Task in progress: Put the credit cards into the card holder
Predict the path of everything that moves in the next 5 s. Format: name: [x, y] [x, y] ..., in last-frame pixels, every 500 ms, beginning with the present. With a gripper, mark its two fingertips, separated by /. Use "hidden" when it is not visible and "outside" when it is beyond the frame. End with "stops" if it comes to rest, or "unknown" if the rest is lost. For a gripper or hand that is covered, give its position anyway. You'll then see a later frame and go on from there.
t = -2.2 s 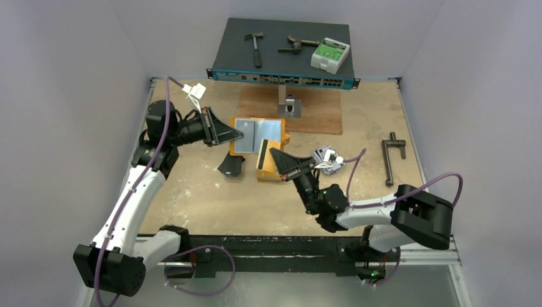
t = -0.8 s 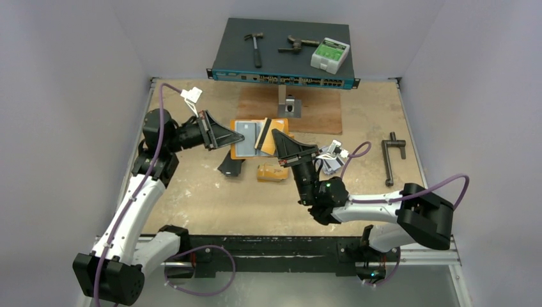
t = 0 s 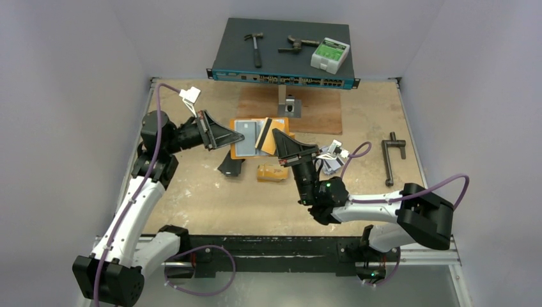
gold card with black stripe: [269, 137] [266, 137] [264, 141] [264, 141] [261, 140] [260, 141] [255, 139] [250, 135] [246, 138] [247, 143] [247, 143]
robot's right gripper: [275, 128]/[275, 128] [272, 129]/[272, 129] [269, 132]/[269, 132] [269, 134]/[269, 134] [266, 132]/[266, 132] [263, 133]/[264, 133] [258, 132]/[258, 132] [252, 127]/[252, 127] [246, 130]/[247, 129] [266, 139]/[281, 133] [270, 151]/[291, 147]

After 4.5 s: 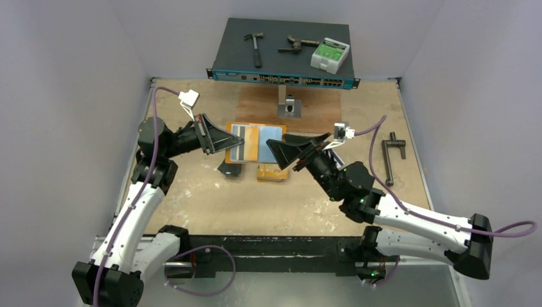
orange card holder: [256, 143] [254, 143] [257, 145] [254, 151] [254, 169] [261, 199] [264, 210] [267, 211] [268, 212] [265, 208] [263, 206]
gold card with black stripe: [247, 143] [247, 143] [247, 145] [246, 152] [248, 171] [255, 202] [259, 213] [262, 215] [263, 215] [260, 211] [258, 208]
robot's left gripper: [242, 139]/[243, 139] [242, 139]/[243, 139] [243, 140]/[243, 140] [243, 142]/[243, 142] [239, 169]/[247, 169] [214, 148]/[231, 161] [191, 164]/[213, 179] [194, 156]/[215, 166] [184, 138]/[203, 143] [186, 144]/[205, 149] [190, 151]/[209, 157]
robot's right gripper: [268, 140]/[283, 134] [270, 151]/[290, 147] [279, 162]/[292, 159] [270, 151]/[272, 150] [266, 164]/[266, 164] [271, 199]/[272, 199] [274, 205]/[275, 204] [279, 206]/[280, 205] [280, 203]/[281, 203] stops

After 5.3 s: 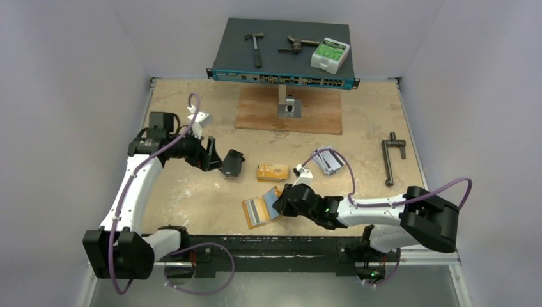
robot's left gripper: [210, 156]/[224, 164] [224, 171]/[232, 192] [227, 177]/[230, 203] [230, 181]/[229, 206] [242, 193]/[237, 213] [242, 199]/[236, 218] [238, 192]/[236, 213] [243, 194]/[242, 214] [246, 195]/[243, 215] stops
robot's right gripper: [273, 205]/[276, 205] [273, 206]/[285, 208] [289, 206]/[295, 207] [256, 213]/[257, 213] [259, 207]/[260, 207] [263, 209]/[264, 209] [265, 209]/[266, 209] [266, 209]/[267, 209] stops

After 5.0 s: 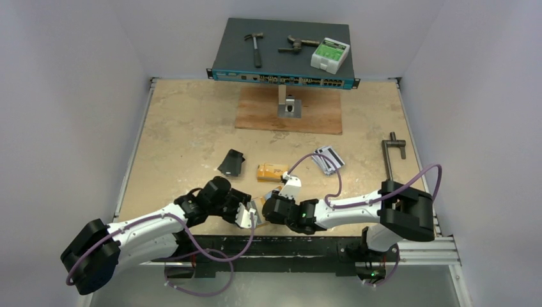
orange card holder: [266, 207] [262, 208] [260, 207] [259, 204] [261, 210] [265, 218] [267, 221] [260, 221] [254, 220] [258, 217] [259, 216]
gold card with black stripe: [262, 210] hidden hidden hidden hidden hidden hidden hidden hidden [251, 218] [251, 218]
robot's left gripper: [248, 198]/[245, 212] [247, 199]/[244, 211] [247, 199]/[244, 211] [246, 200]/[244, 211] [246, 199]/[243, 209] [246, 200]/[244, 209] [247, 200]/[245, 208] [247, 201]/[244, 209] [247, 202]/[245, 210] [246, 197]/[244, 205] [244, 169]/[245, 188]
robot's right gripper: [266, 211]/[271, 211] [258, 210]/[264, 210] [258, 209]/[263, 210] [259, 203]/[263, 203] [257, 218]/[264, 219] [259, 209]/[264, 210] [264, 216]/[269, 217] [258, 216]/[260, 217] [247, 212]/[250, 212] [258, 201]/[264, 203] [294, 149]/[310, 158]

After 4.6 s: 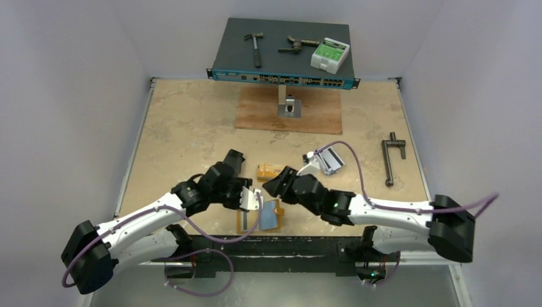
silver card with black stripe: [330, 159] [330, 159] [330, 159] [330, 159] [330, 160] [333, 163] [336, 166] [332, 168] [294, 164] [247, 187] [235, 189]
robot's left gripper: [247, 185]/[245, 199] [239, 169]/[242, 189] [239, 176]/[242, 193] [238, 175]/[241, 191] [238, 175]/[241, 191] [237, 177]/[240, 192] [237, 177]/[240, 192] [237, 178]/[240, 193] [236, 164]/[244, 188] [235, 172]/[235, 194] [232, 188]/[231, 198]
robot's right gripper: [264, 184]/[275, 188] [312, 144]/[328, 157] [335, 152]/[351, 169] [328, 153]/[342, 168] [332, 160]/[338, 169] [335, 166]/[340, 173] [339, 167]/[340, 170] [338, 166]/[339, 167] [295, 161]/[296, 161] [249, 184]/[250, 184] [237, 187]/[238, 186]

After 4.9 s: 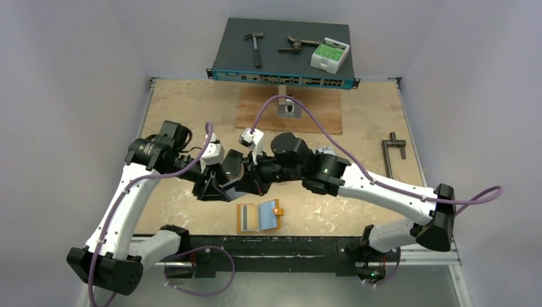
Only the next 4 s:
silver card with black stripe: [235, 190] [237, 186] [237, 179] [236, 172] [232, 170] [228, 170] [232, 172] [238, 175] [236, 176]
robot's left gripper: [233, 186]/[231, 198] [232, 192]/[232, 193] [234, 180]/[233, 180] [233, 173]/[232, 173] [231, 174]/[231, 175] stops
robot's right gripper: [236, 187]/[237, 186] [235, 186]/[237, 182] [257, 174]/[265, 163] [241, 172]/[243, 167] [235, 167]/[235, 166] [227, 170]/[228, 168] [230, 173]/[230, 172] [247, 175]/[247, 175] [238, 173]/[239, 170]

